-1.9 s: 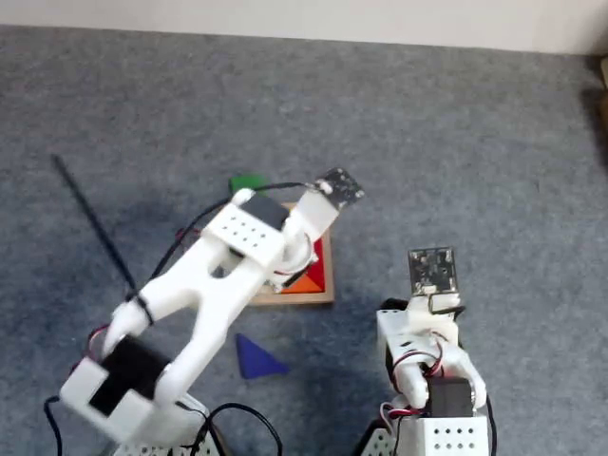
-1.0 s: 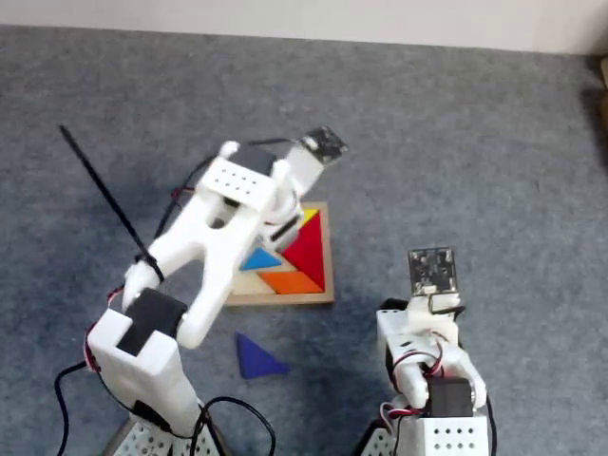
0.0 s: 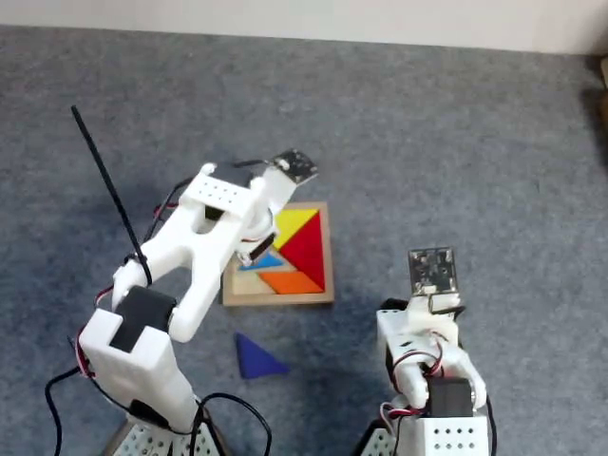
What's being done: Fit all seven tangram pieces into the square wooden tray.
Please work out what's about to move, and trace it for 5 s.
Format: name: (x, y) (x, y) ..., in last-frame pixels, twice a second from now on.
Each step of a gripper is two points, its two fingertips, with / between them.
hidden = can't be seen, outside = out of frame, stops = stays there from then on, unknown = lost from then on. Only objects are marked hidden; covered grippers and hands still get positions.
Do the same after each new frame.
light blue triangle: (262, 261) (282, 264) stops
green square: hidden hidden hidden hidden (249, 189) (249, 187) (250, 185) (251, 190) (255, 221) (259, 253) (261, 283)
left gripper: (239, 254)/(249, 262) (257, 254)/(266, 263) (252, 237)/(263, 247) (228, 205)/(252, 211) (227, 190)/(279, 199) (229, 186)/(281, 196) (231, 183)/(274, 193) (234, 187)/(269, 197) (238, 216)/(272, 230) (243, 246)/(276, 263) (247, 275)/(277, 296)

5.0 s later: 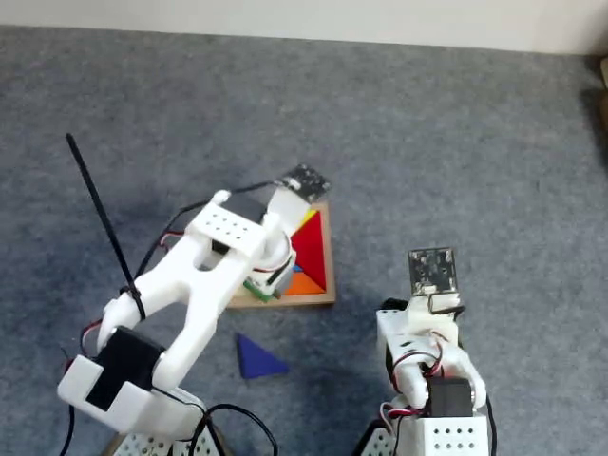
green square: (261, 283) (261, 282) hidden hidden hidden (256, 255) (256, 255) (256, 255) (260, 253) stops
tan triangle: hidden hidden hidden hidden hidden (212, 239) (211, 236) (210, 233) (210, 228) stops
left gripper: (247, 275)/(277, 296) (247, 274)/(277, 295) (238, 250)/(267, 272) (235, 249)/(261, 272) (213, 241)/(239, 256) (188, 231)/(212, 237) (190, 230)/(217, 237) (191, 228)/(221, 237) (194, 223)/(229, 231) (198, 222)/(232, 227) (201, 222)/(231, 228)

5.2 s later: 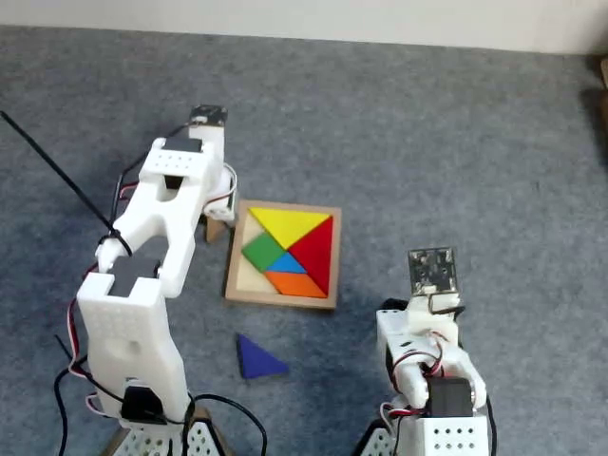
tan triangle: (214, 225) (207, 217) (209, 218) (206, 219) (204, 220) (204, 220) (208, 215) (225, 218) (248, 232) stops
left gripper: (201, 220)/(231, 228) (195, 202)/(223, 211) (199, 208)/(232, 220) (195, 214)/(227, 230) (192, 217)/(224, 234) (193, 216)/(223, 231) (198, 212)/(224, 225) (216, 214)/(242, 230) (239, 227)/(265, 243) (237, 226)/(267, 242) (228, 220)/(260, 235)

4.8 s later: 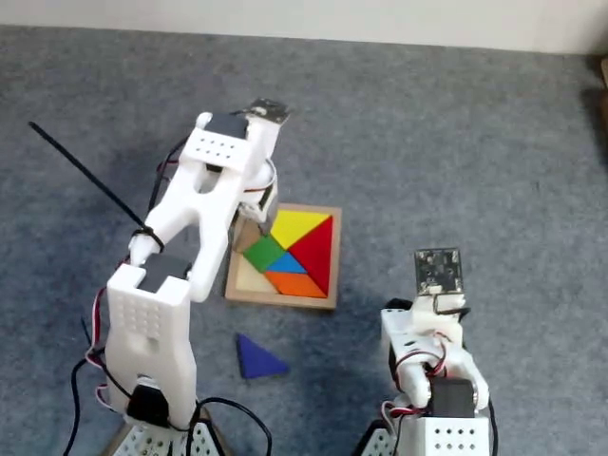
left gripper: (234, 222)/(266, 236) (219, 218)/(251, 234) (219, 215)/(249, 232) (216, 206)/(246, 226) (190, 199)/(219, 209) (132, 249)/(158, 249) (116, 285)/(141, 281) (107, 300)/(131, 293) (96, 305)/(119, 296) (88, 309)/(111, 298) (86, 310)/(109, 299)
right gripper: (409, 305)/(392, 305) (409, 305)/(392, 305) (409, 305)/(392, 305) (409, 305)/(392, 305) (409, 305)/(392, 305) (406, 306)/(389, 308) (377, 305)/(361, 311) (339, 318)/(321, 330) (297, 340)/(276, 359) (266, 354)/(242, 380) (264, 354)/(242, 381)

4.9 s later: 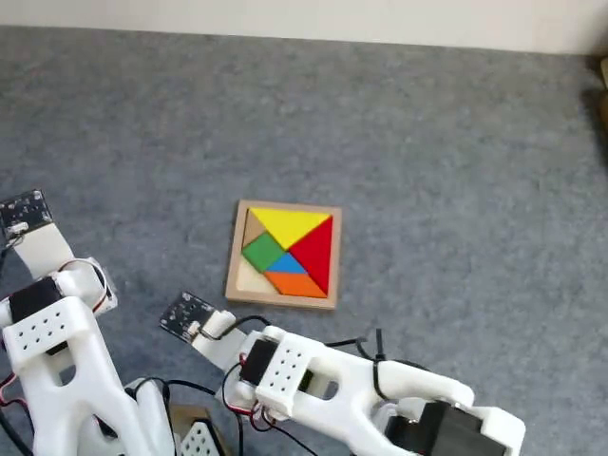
right gripper: (264, 353)/(241, 382) (262, 355)/(243, 378) (264, 349)/(245, 371) (263, 333)/(243, 354) (248, 323)/(228, 344) (247, 326)/(227, 347) (247, 329)/(227, 351) (245, 333)/(225, 354) (243, 334)/(223, 356) (245, 330)/(225, 351) (244, 326)/(224, 347)

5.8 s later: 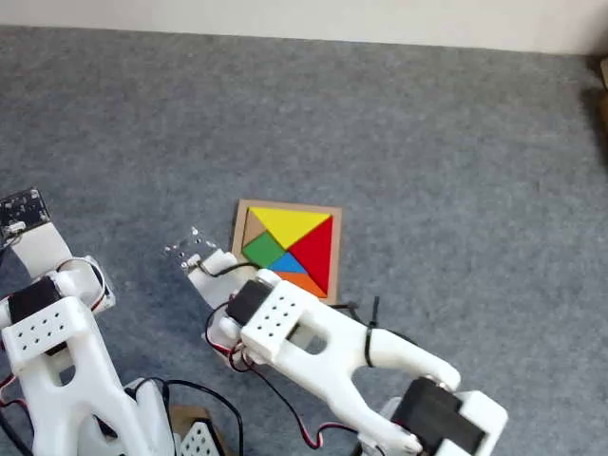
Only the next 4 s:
left gripper: (85, 308)/(108, 297) (85, 308)/(108, 297) (85, 308)/(108, 297) (85, 308)/(108, 297) (93, 302)/(116, 294) (105, 287)/(127, 282) (118, 280)/(138, 276) (142, 292)/(161, 291) (152, 298)/(171, 298)
right gripper: (242, 320)/(222, 341) (254, 273)/(234, 294) (254, 271)/(233, 293) (255, 269)/(232, 293) (273, 261)/(250, 283) (325, 275)/(304, 293) (355, 295)/(334, 307) (380, 303)/(361, 308) (393, 309)/(374, 311)

